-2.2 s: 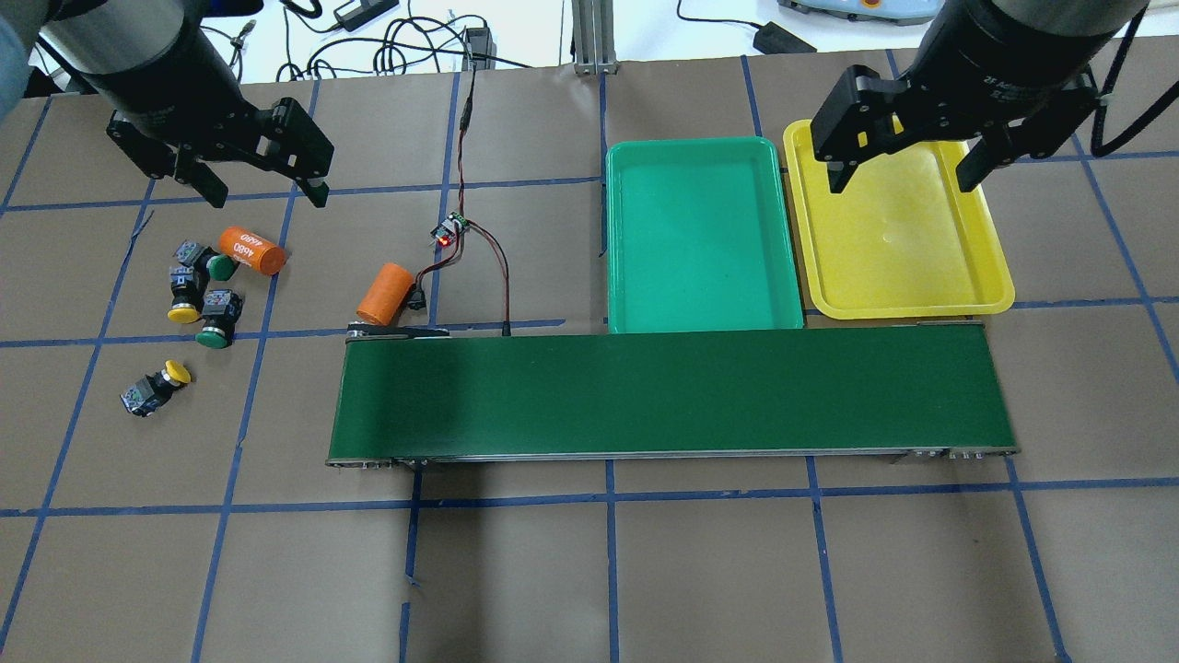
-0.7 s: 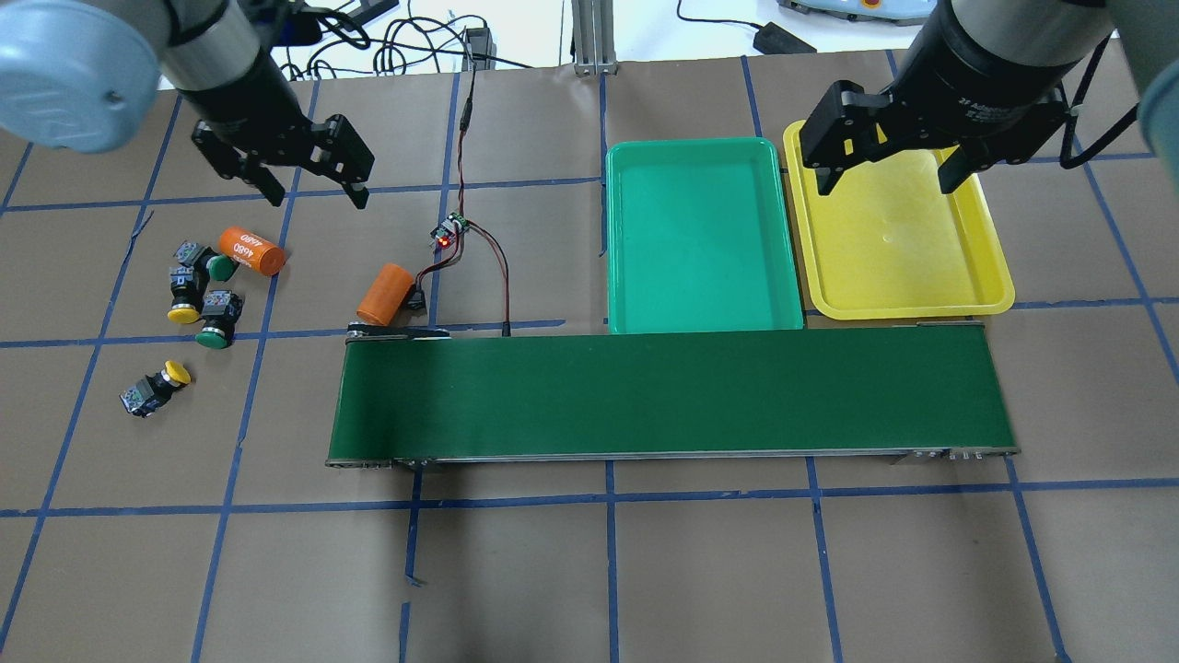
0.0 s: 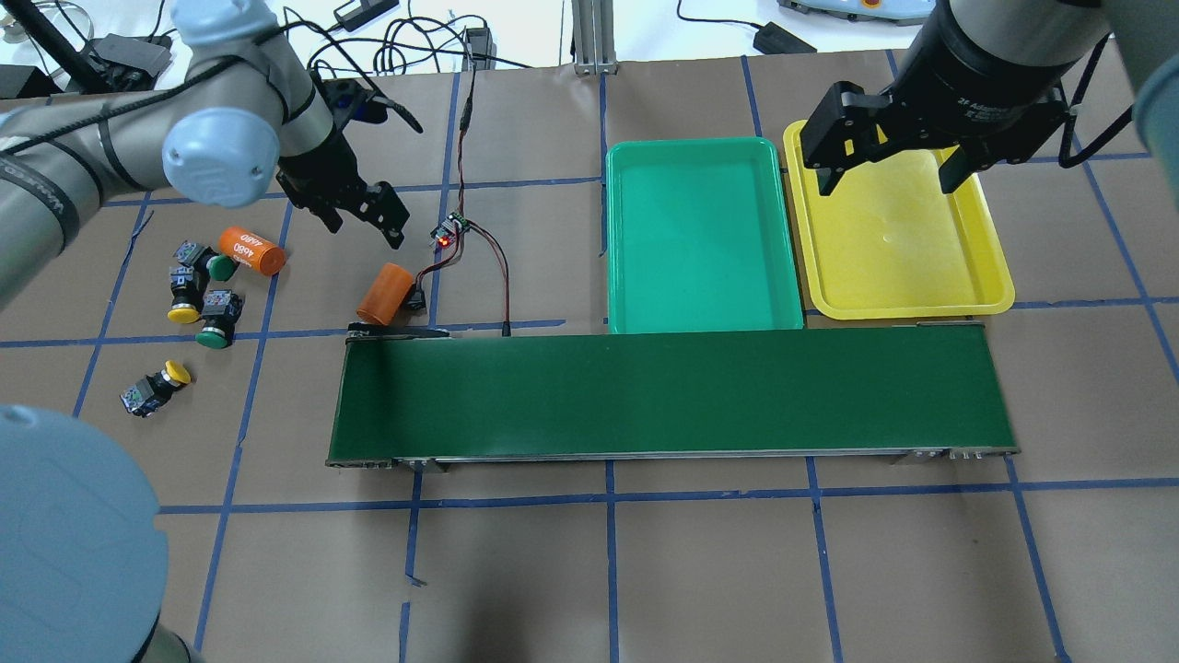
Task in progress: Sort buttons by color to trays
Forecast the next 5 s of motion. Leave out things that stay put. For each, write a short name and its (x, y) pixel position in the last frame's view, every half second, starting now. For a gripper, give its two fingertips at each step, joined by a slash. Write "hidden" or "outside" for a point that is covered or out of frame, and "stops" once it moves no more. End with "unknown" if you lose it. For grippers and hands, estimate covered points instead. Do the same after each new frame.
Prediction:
plain orange cylinder: (385, 295) (385, 295) (385, 295) (384, 295) (383, 295) (371, 283) (366, 266) (416, 295) (422, 336) (420, 356) (429, 370)
robot's left gripper: (338, 243)/(392, 257) (333, 273)/(385, 286) (343, 282)/(395, 290) (353, 282)/(405, 287) (362, 291)/(411, 295) (363, 283)/(391, 286) (359, 265)/(384, 280) (418, 291)/(431, 320) (424, 329)/(429, 362) (422, 346)/(427, 379) (422, 349)/(428, 388)

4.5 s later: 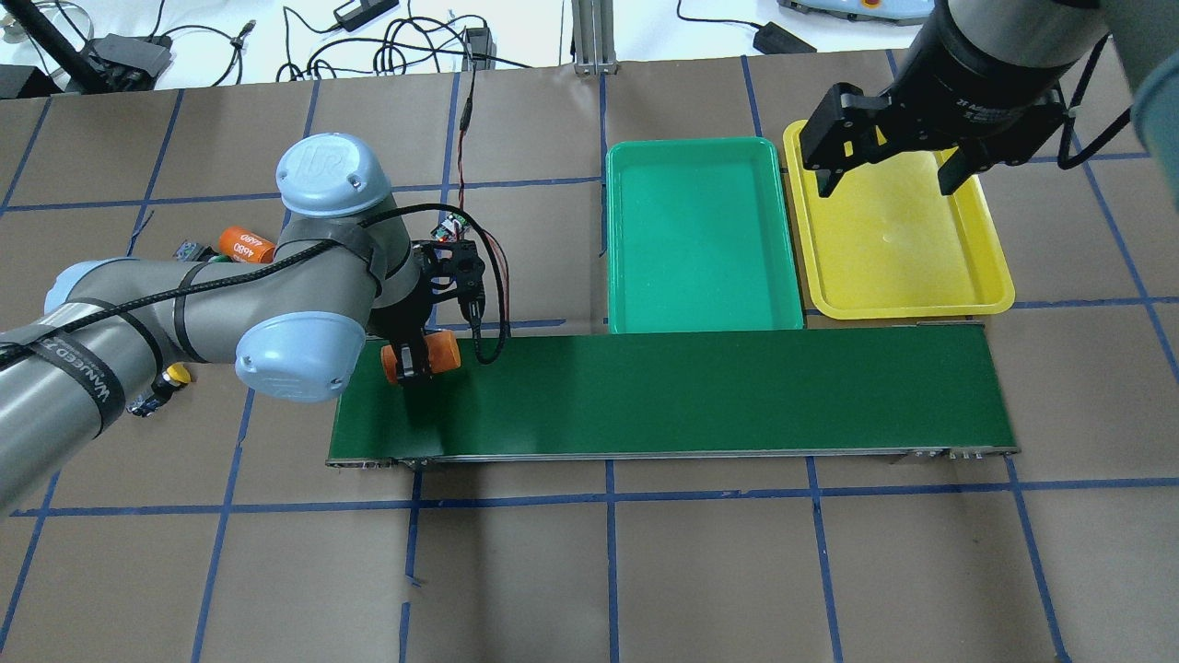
plain orange cylinder: (420, 357) (430, 371) (445, 381) (461, 389) (478, 396) (493, 397) (508, 396) (523, 396) (540, 396) (556, 395) (572, 395)
orange cylinder marked 4680: (252, 250) (252, 250) (252, 250) (252, 250) (252, 250) (252, 250) (252, 251) (251, 252) (242, 253) (289, 286) (336, 319)
robot's left gripper: (422, 347)/(427, 380) (422, 348)/(428, 389) (404, 314)/(420, 376) (302, 275)/(328, 326) (238, 228)/(261, 271) (248, 207)/(260, 253) (254, 231)/(263, 275) (252, 232)/(260, 276) (253, 232)/(261, 272) (276, 237)/(284, 263) (360, 281)/(366, 313)

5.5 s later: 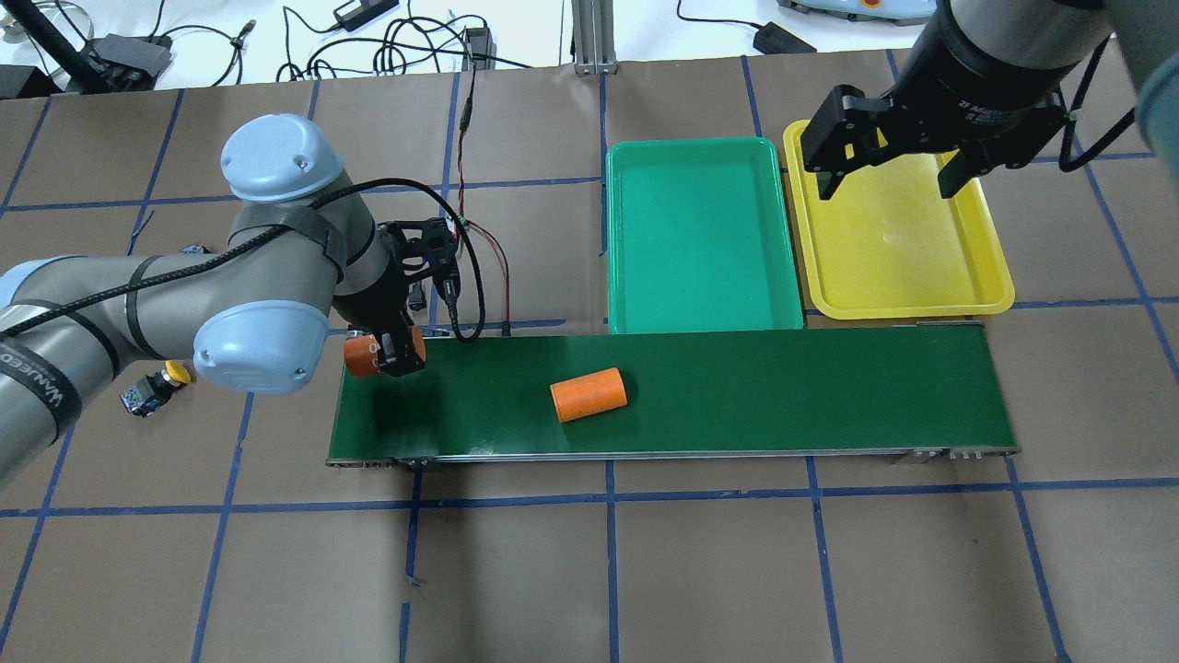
plain orange cylinder: (588, 394) (599, 394) (617, 393) (636, 393) (653, 392) (669, 392) (686, 391) (703, 391) (719, 390) (734, 390) (750, 390)
orange cylinder marked 4680: (383, 352) (412, 370) (432, 381) (451, 390) (469, 394) (483, 390) (500, 390) (517, 390) (533, 390) (548, 390) (562, 389)
yellow push button: (157, 387) hidden hidden hidden (157, 387) (156, 387) (150, 382) (143, 378) (189, 361) (255, 347) (343, 366)
robot's left gripper: (407, 331)/(414, 365) (410, 322)/(429, 383) (367, 314)/(392, 372) (195, 310)/(235, 344) (125, 336)/(167, 357) (148, 369)/(187, 388) (144, 383)/(181, 402) (141, 381)/(160, 391) (155, 356)/(176, 364) (249, 345)/(275, 348) (341, 373)/(370, 372)

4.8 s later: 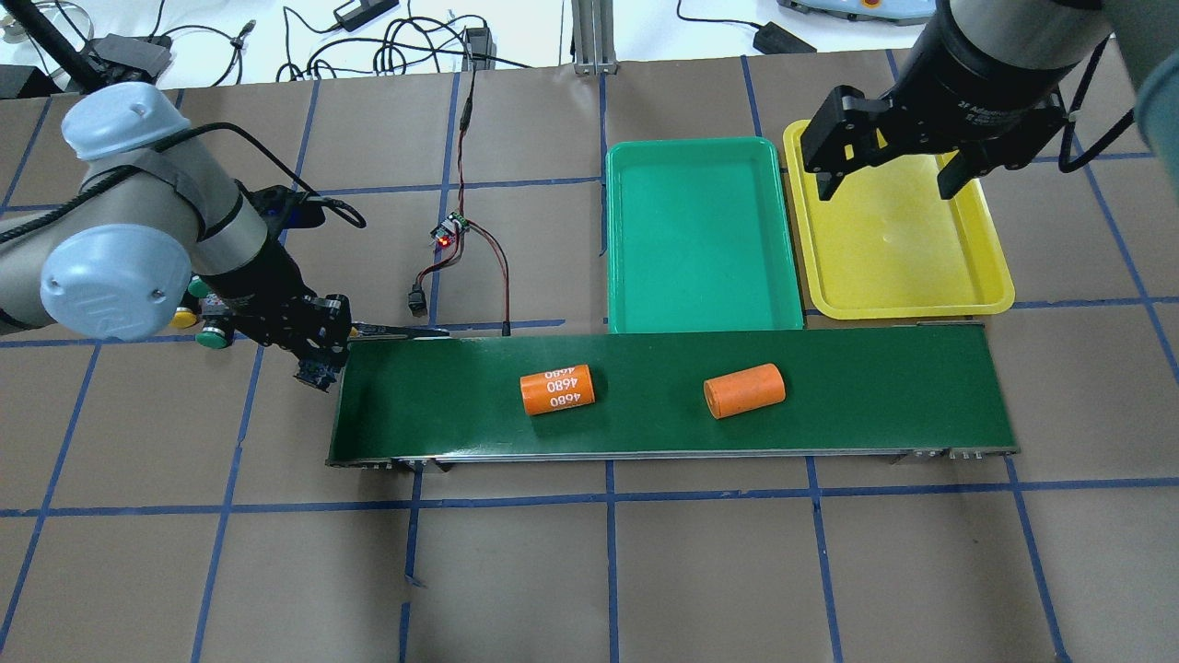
plain orange cylinder: (744, 390) (759, 390) (771, 390) (788, 389) (802, 389) (816, 389) (830, 389) (845, 389) (860, 387) (875, 387) (890, 387)
orange cylinder marked 4680: (556, 389) (571, 389) (583, 389) (600, 389) (614, 389) (628, 388) (642, 387) (657, 387) (671, 387) (685, 386) (699, 385)
yellow push button: (324, 357) (374, 381) (392, 385) (409, 385) (422, 385) (435, 384) (449, 383) (462, 383) (476, 383) (490, 382) (504, 382)
robot's left gripper: (315, 360)/(343, 360) (368, 385)/(397, 384) (343, 367)/(398, 363) (272, 298)/(341, 288) (199, 251)/(260, 243) (183, 267)/(240, 259) (173, 280)/(230, 273) (173, 316)/(231, 305) (178, 336)/(238, 323) (190, 340)/(244, 329) (218, 334)/(239, 331)

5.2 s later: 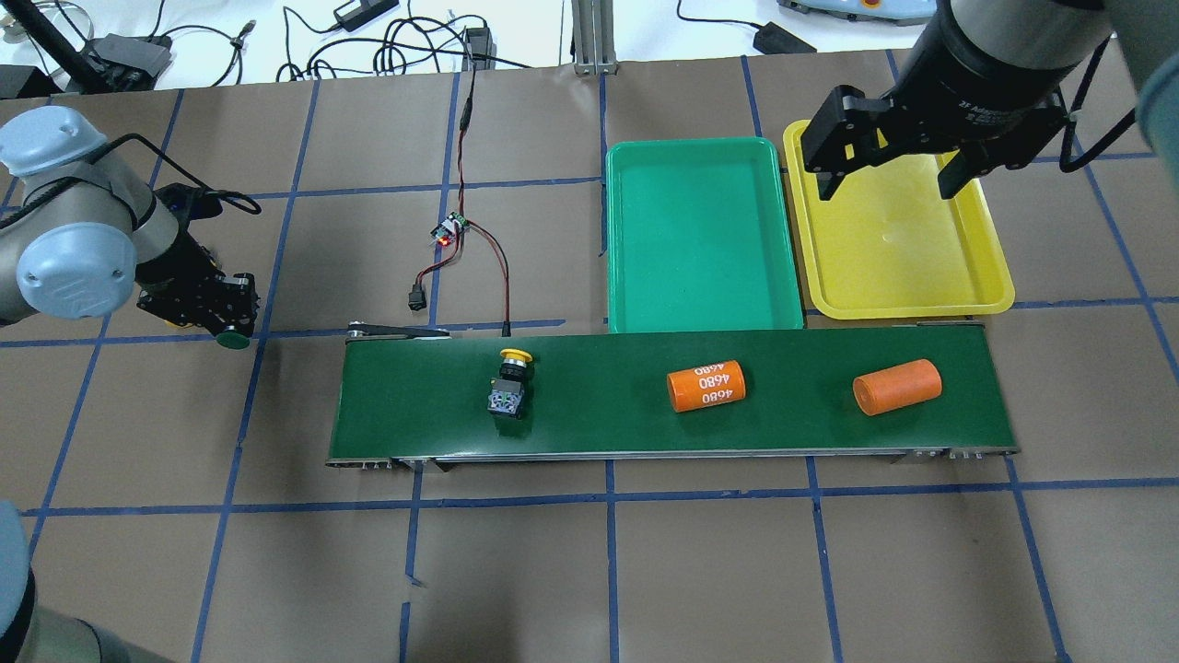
plain orange cylinder: (897, 387) (911, 387) (926, 387) (942, 386) (957, 385) (973, 385) (988, 385) (1005, 385) (1023, 386) (1064, 366) (1067, 365)
orange cylinder marked 4680: (706, 385) (719, 385) (734, 385) (750, 385) (765, 385) (779, 384) (793, 383) (808, 383) (818, 383) (840, 383) (856, 382)
yellow push button: (510, 381) (524, 381) (537, 381) (552, 380) (566, 379) (580, 379) (594, 379) (609, 379) (619, 379) (638, 379) (653, 378)
green push button: (236, 317) (311, 339) (374, 387) (400, 390) (420, 392) (435, 392) (448, 392) (462, 392) (472, 392) (492, 391) (508, 390)
yellow push button: hidden (181, 300) hidden hidden (181, 300) (181, 300) (181, 300) (181, 300) (179, 301) (192, 316) (306, 335)
robot's left gripper: (229, 335)/(252, 332) (311, 357)/(336, 355) (368, 401)/(395, 401) (307, 350)/(378, 347) (216, 266)/(282, 262) (162, 274)/(221, 275) (146, 299)/(201, 302) (155, 308)/(207, 312) (169, 316)/(193, 318) (189, 337)/(215, 337) (294, 352)/(325, 350)

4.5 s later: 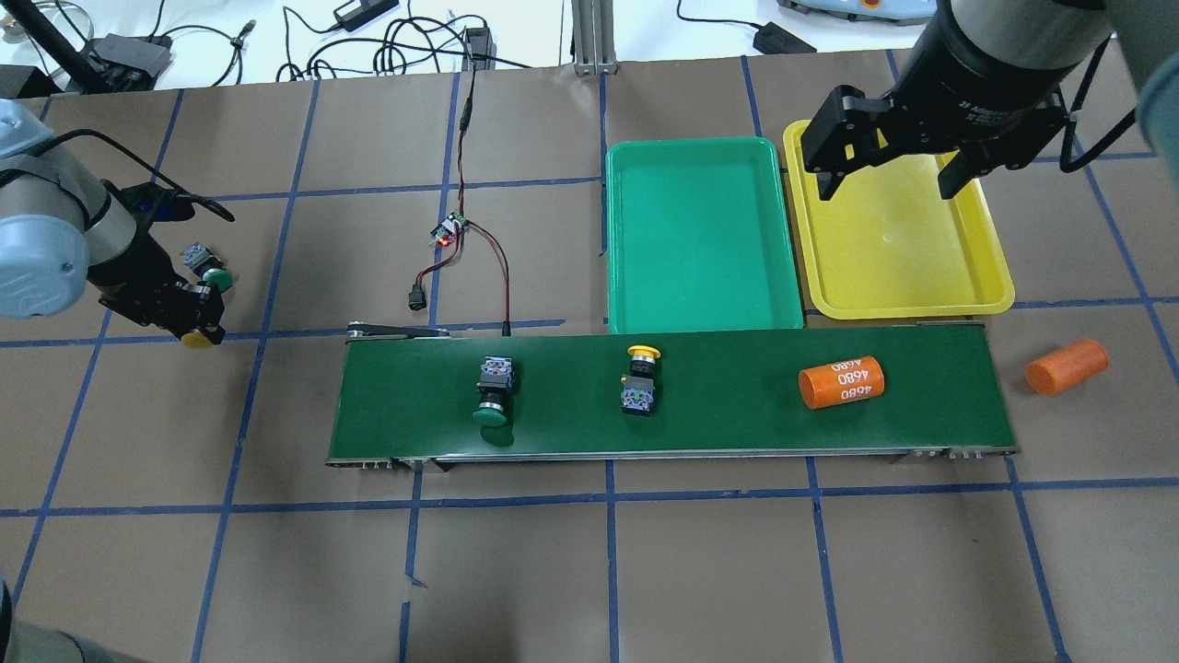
orange cylinder marked 4680: (842, 383) (857, 381) (872, 381) (882, 381) (901, 380) (919, 379) (933, 379) (948, 378) (962, 378) (974, 376) hidden
yellow push button: (639, 379) (654, 378) (669, 378) (680, 378) (697, 378) (714, 378) (729, 377) (742, 377) (756, 376) (769, 377) (782, 378)
green push button: (494, 390) (509, 390) (522, 390) (532, 390) (550, 390) (567, 390) (581, 390) (595, 390) (608, 389) (620, 389) (635, 389)
yellow push button: (193, 317) (315, 337) (377, 375) (392, 388) (409, 387) (425, 387) (440, 389) (453, 389) (466, 389) (478, 387) (491, 387)
green push button: (208, 269) hidden (208, 269) (208, 269) (208, 269) (208, 269) (208, 269) (208, 269) (208, 269) (198, 264) (237, 279)
robot's left gripper: (195, 338)/(222, 338) (304, 354)/(335, 352) (375, 396)/(404, 397) (378, 394)/(418, 396) (315, 324)/(386, 322) (216, 263)/(281, 252) (186, 261)/(246, 246) (181, 268)/(239, 253) (184, 277)/(240, 262) (201, 283)/(229, 277) (234, 295)/(260, 292)
robot's right gripper: (827, 188)/(937, 189) (827, 189)/(937, 190) (827, 190)/(937, 190) (827, 190)/(937, 190) (827, 190)/(937, 190) (826, 190)/(936, 190) (827, 190)/(937, 191) (819, 249)/(925, 251) (781, 323)/(866, 329) (766, 367)/(843, 374) (758, 371)/(832, 378)

